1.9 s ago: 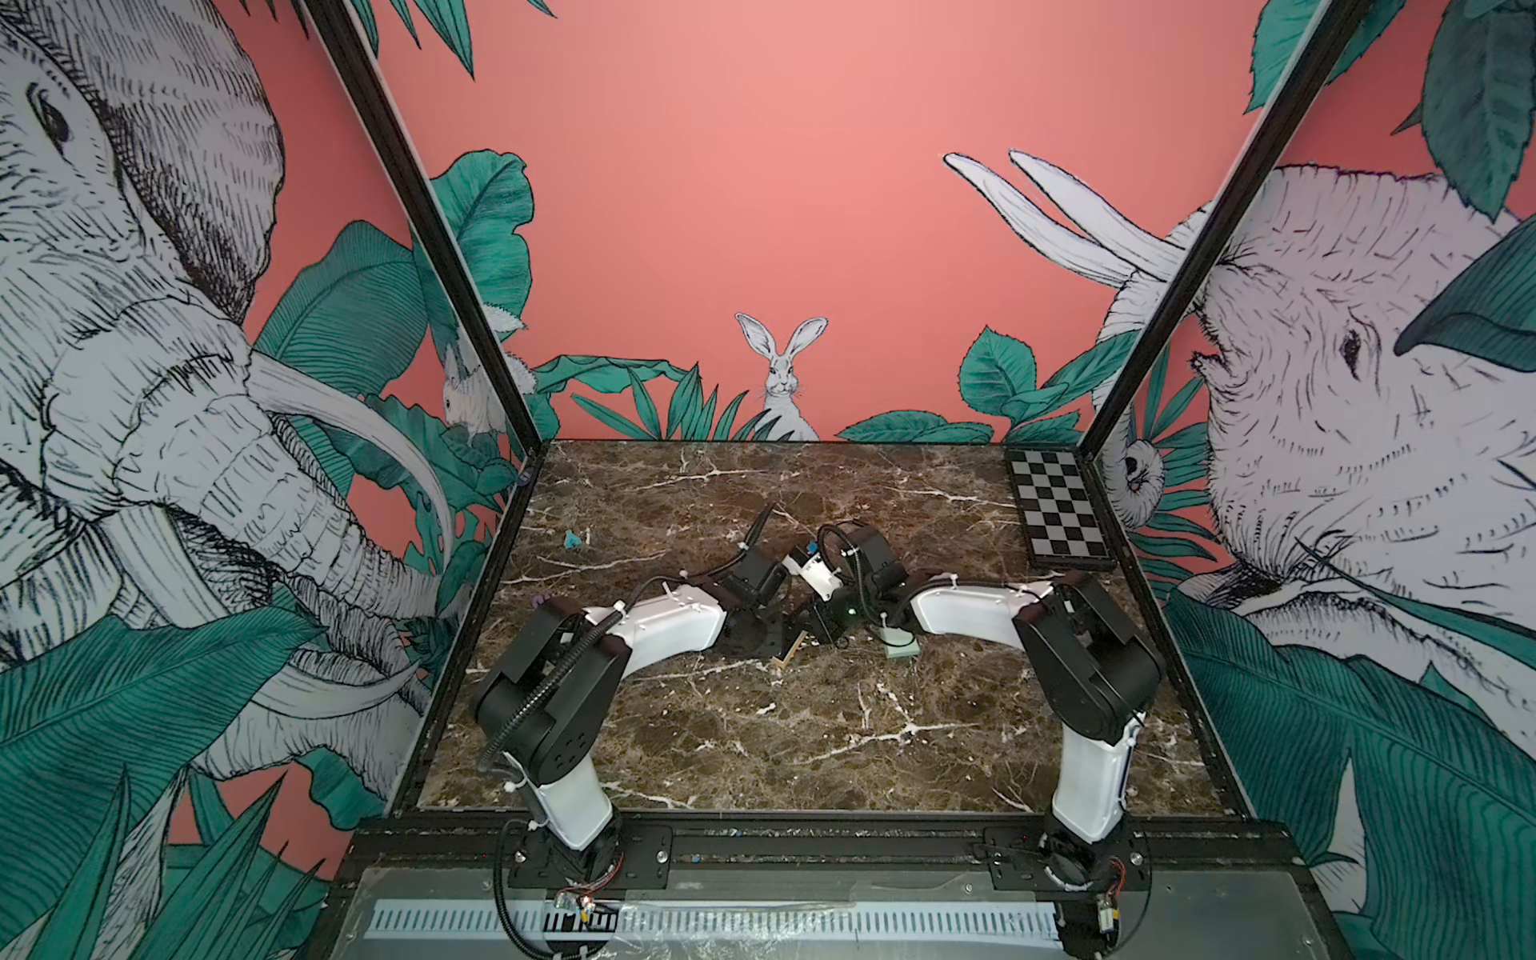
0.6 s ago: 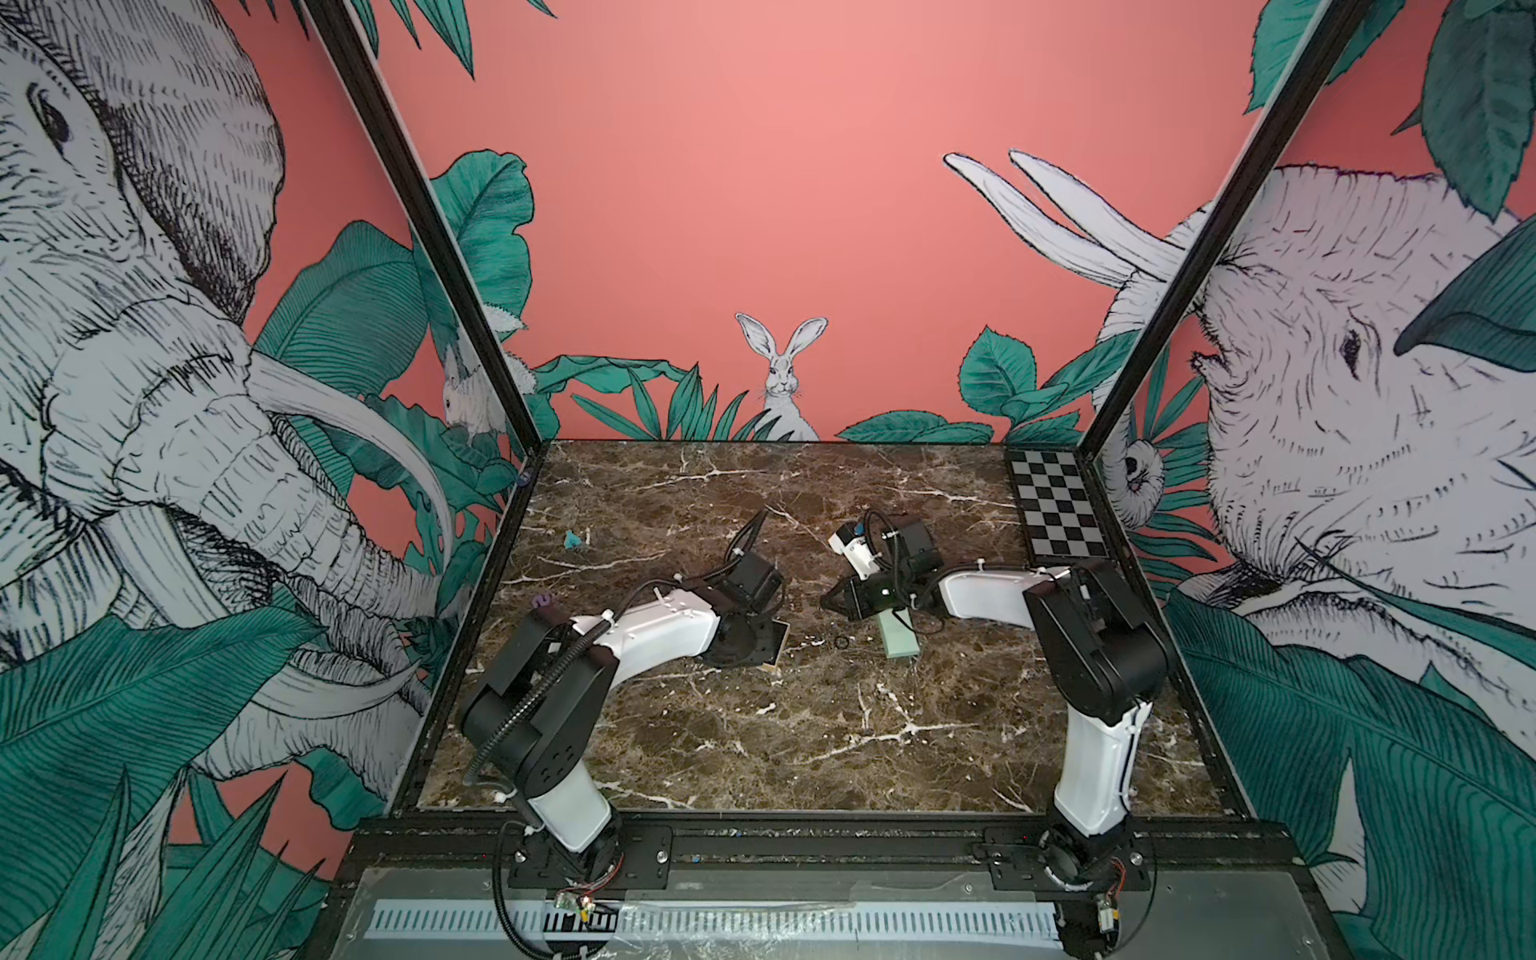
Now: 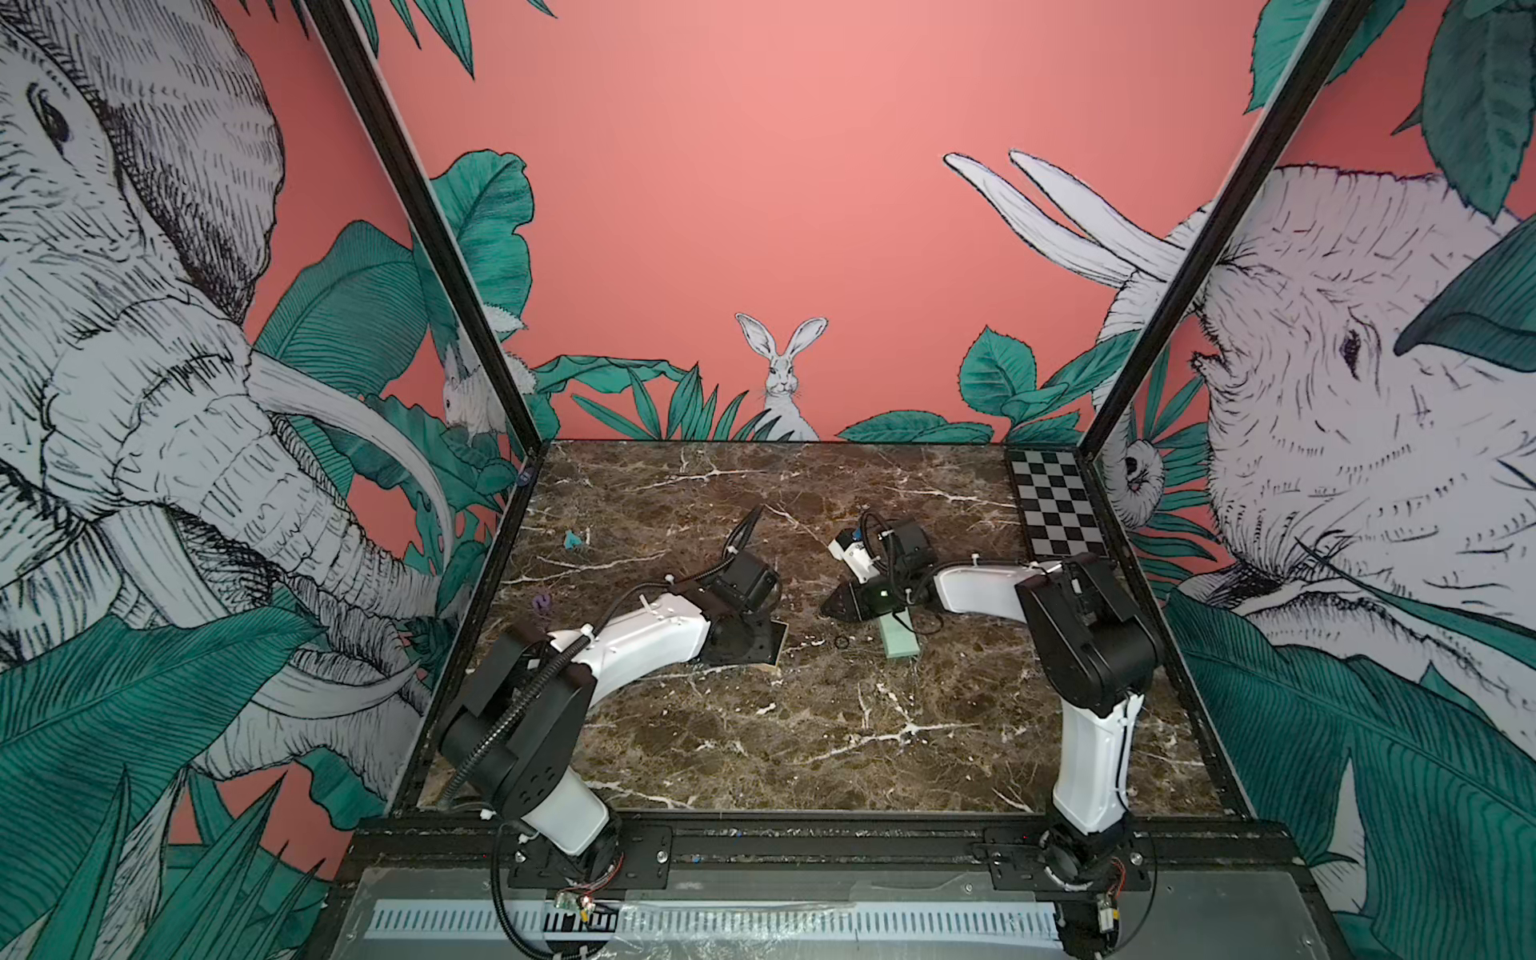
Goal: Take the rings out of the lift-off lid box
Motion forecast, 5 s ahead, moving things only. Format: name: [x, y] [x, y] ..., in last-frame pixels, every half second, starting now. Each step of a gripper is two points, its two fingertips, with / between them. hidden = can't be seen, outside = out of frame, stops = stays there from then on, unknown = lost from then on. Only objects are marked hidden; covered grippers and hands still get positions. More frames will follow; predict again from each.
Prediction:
box base with black insert: [766, 643] [767, 645] [768, 646] [768, 646] [781, 650] [795, 653] stops
robot's left gripper: [738, 649]/[766, 646] [741, 629]/[769, 628] [746, 633]/[771, 633] [748, 633]/[774, 629] [761, 644]/[786, 635] [783, 660]/[809, 649] [771, 650]/[803, 641] [738, 631]/[772, 623] [715, 635]/[749, 624] [711, 644]/[744, 634] [705, 642]/[738, 631]
robot's right gripper: [822, 611]/[829, 610] [831, 587]/[843, 583] [837, 581]/[850, 575] [843, 589]/[869, 578] [879, 603]/[917, 588] [884, 631]/[923, 618] [877, 643]/[915, 631] [877, 632]/[906, 624] stops

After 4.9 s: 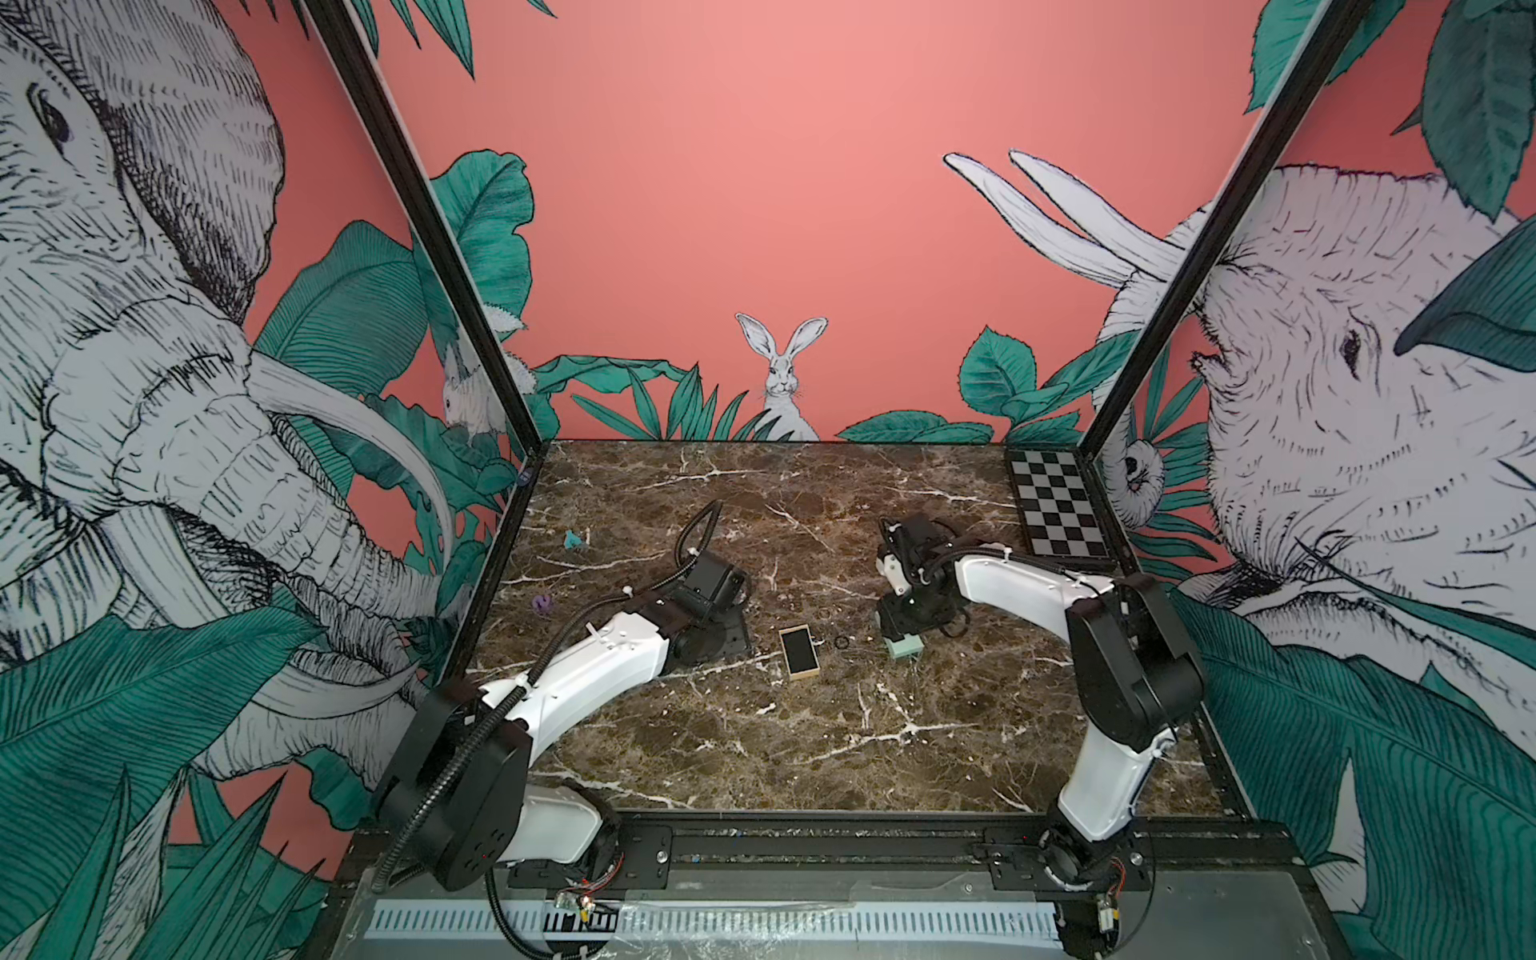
mint green box lid: [900, 634] [900, 634] [900, 634] [900, 634] [900, 634] [878, 616] [831, 622] [807, 638] stops
robot's left gripper: [706, 642]/[740, 631] [702, 644]/[735, 632] [700, 645]/[734, 633] [700, 645]/[733, 633] [699, 645]/[733, 633] [692, 648]/[726, 636] [674, 649]/[708, 637] [661, 656]/[698, 645] [658, 659]/[696, 650] stops
robot's right gripper: [882, 632]/[909, 625] [876, 624]/[911, 615] [879, 633]/[909, 625] [880, 633]/[907, 626] [883, 632]/[904, 626] [867, 606]/[890, 600] [811, 621]/[835, 617] [784, 643]/[810, 638] stops

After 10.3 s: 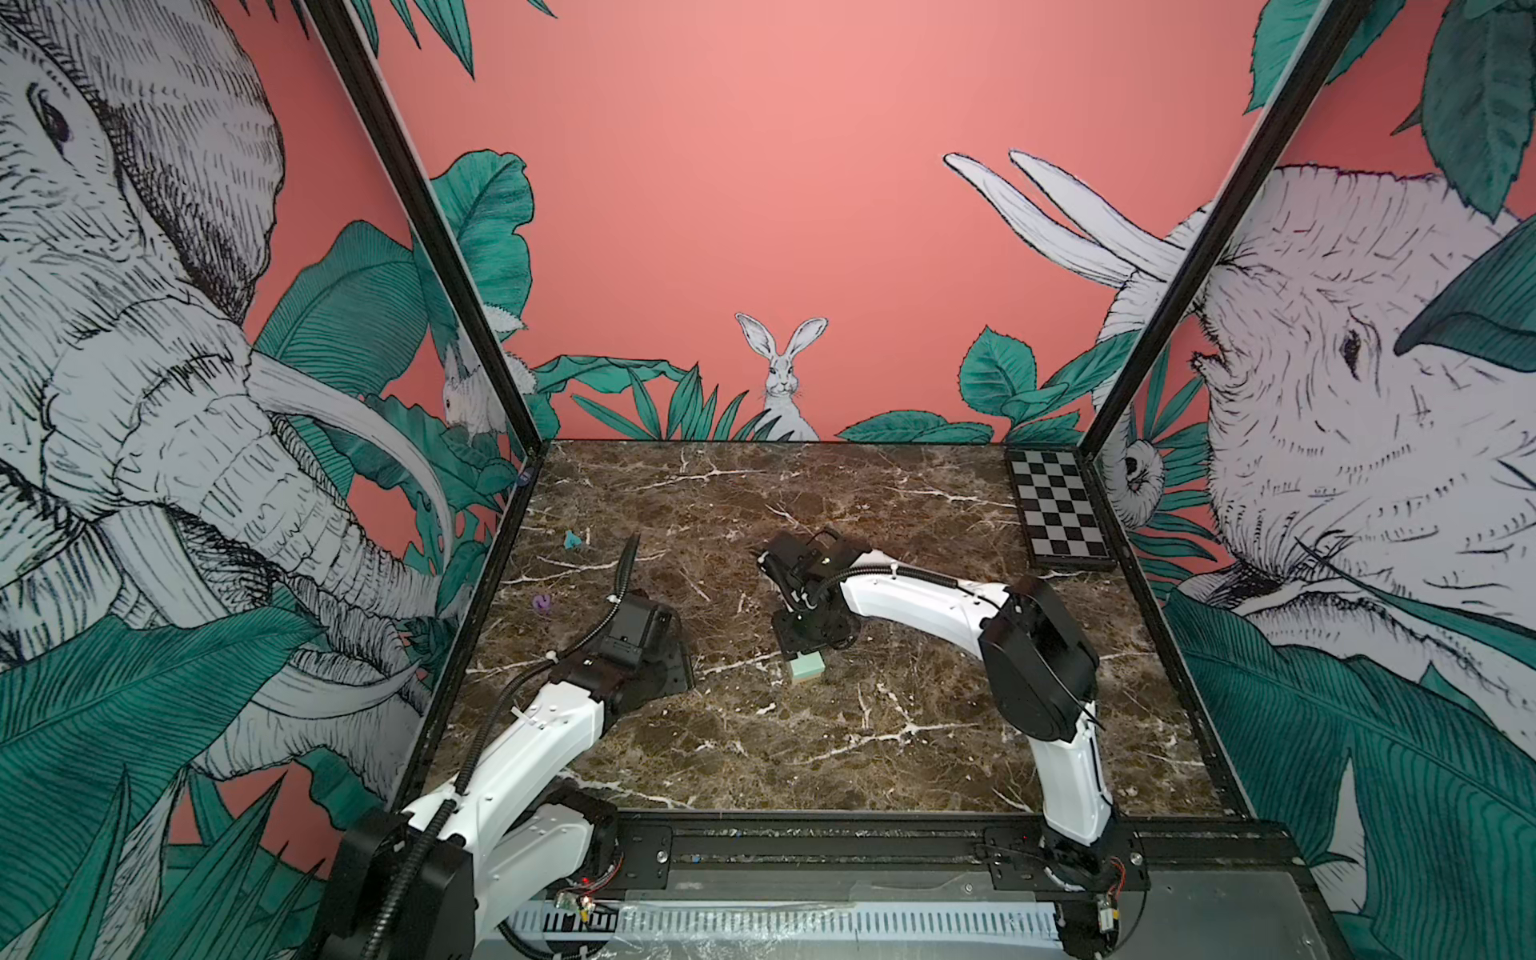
robot's right gripper: [783, 651]/[811, 645] [783, 652]/[811, 646] [780, 654]/[816, 645] [781, 629]/[794, 625] [785, 642]/[793, 639] [785, 642]/[796, 639] [819, 656]/[833, 652] [813, 667]/[827, 665] stops

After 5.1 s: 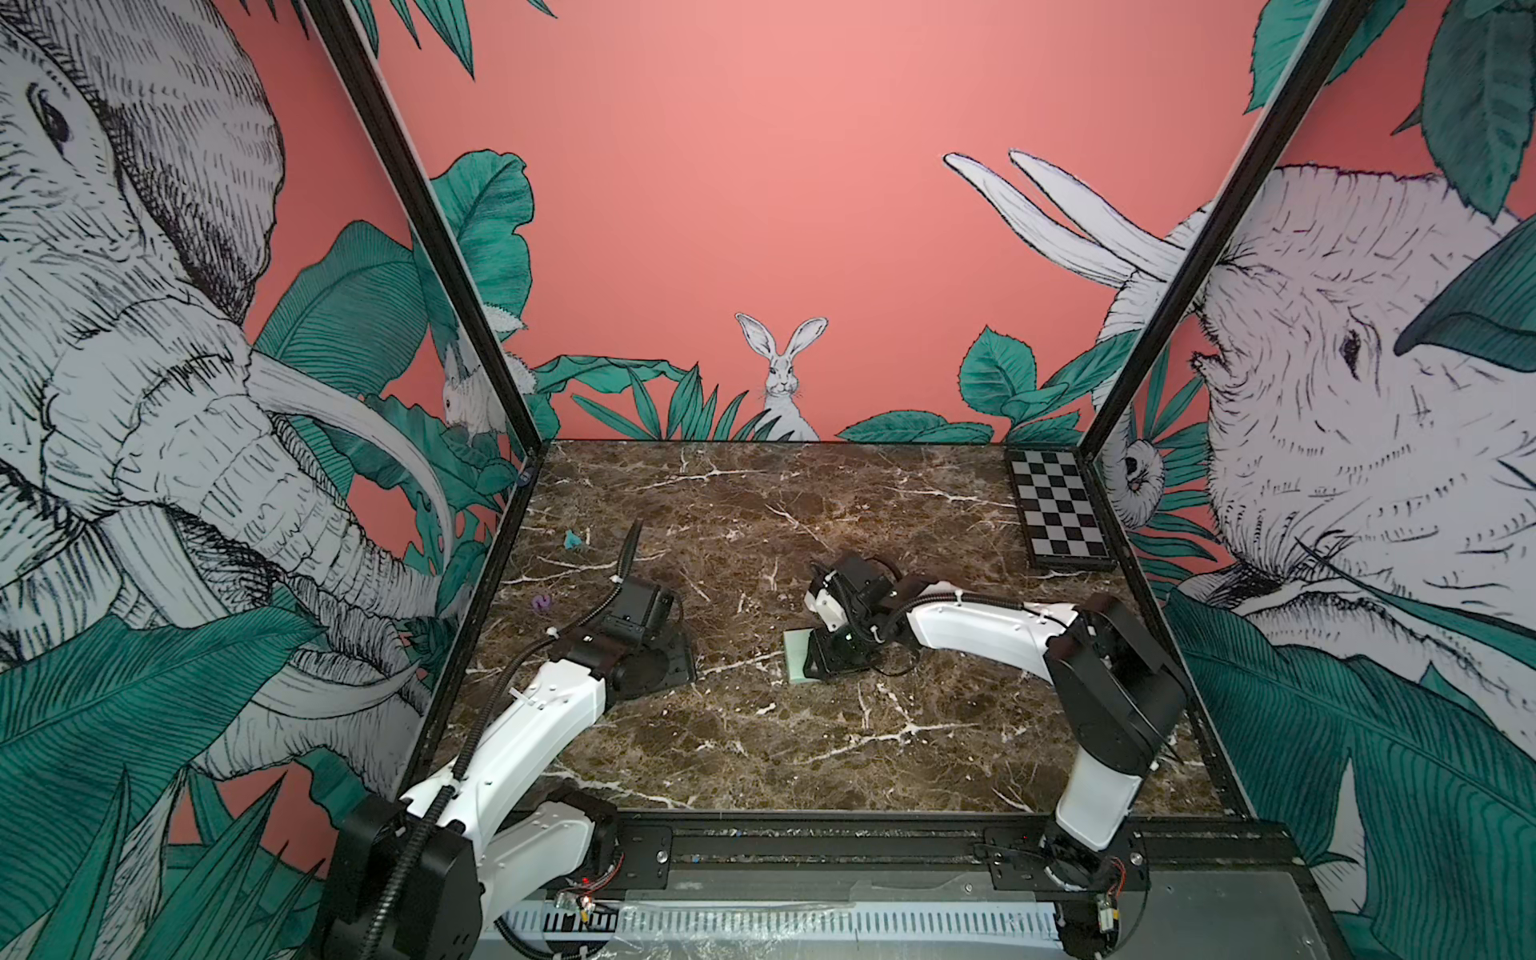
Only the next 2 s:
robot's left gripper: [652, 673]/[690, 661] [652, 673]/[690, 661] [637, 629]/[697, 620] [595, 606]/[654, 598] [594, 582]/[651, 584]
robot's right gripper: [803, 673]/[819, 672] [799, 674]/[816, 673] [833, 595]/[886, 582] [959, 580]/[1018, 571] [988, 596]/[1044, 596]

